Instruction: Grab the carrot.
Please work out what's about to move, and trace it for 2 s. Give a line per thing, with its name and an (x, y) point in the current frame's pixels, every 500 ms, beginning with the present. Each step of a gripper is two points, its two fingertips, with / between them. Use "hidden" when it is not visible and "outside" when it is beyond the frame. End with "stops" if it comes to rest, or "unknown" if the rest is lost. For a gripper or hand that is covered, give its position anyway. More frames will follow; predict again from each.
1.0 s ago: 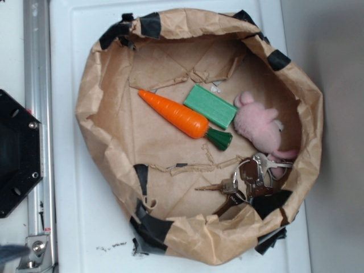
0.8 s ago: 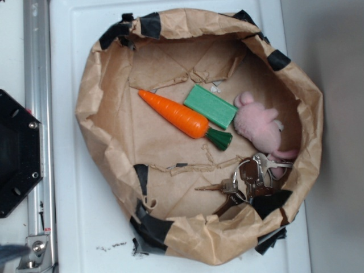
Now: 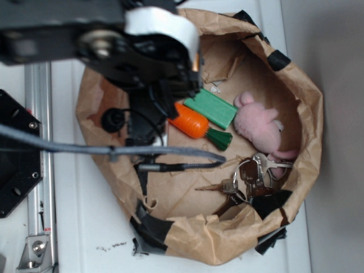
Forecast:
orange toy carrot: (187, 120) (187, 120) (191, 119) (193, 118) (195, 118)
green rectangular block: (210, 106) (210, 106) (212, 107) (216, 106) (219, 106)
robot's right gripper: (157, 70)/(153, 133) (164, 91)/(159, 141) (182, 107)/(174, 154) (194, 122)/(188, 160) (191, 124)/(186, 156)

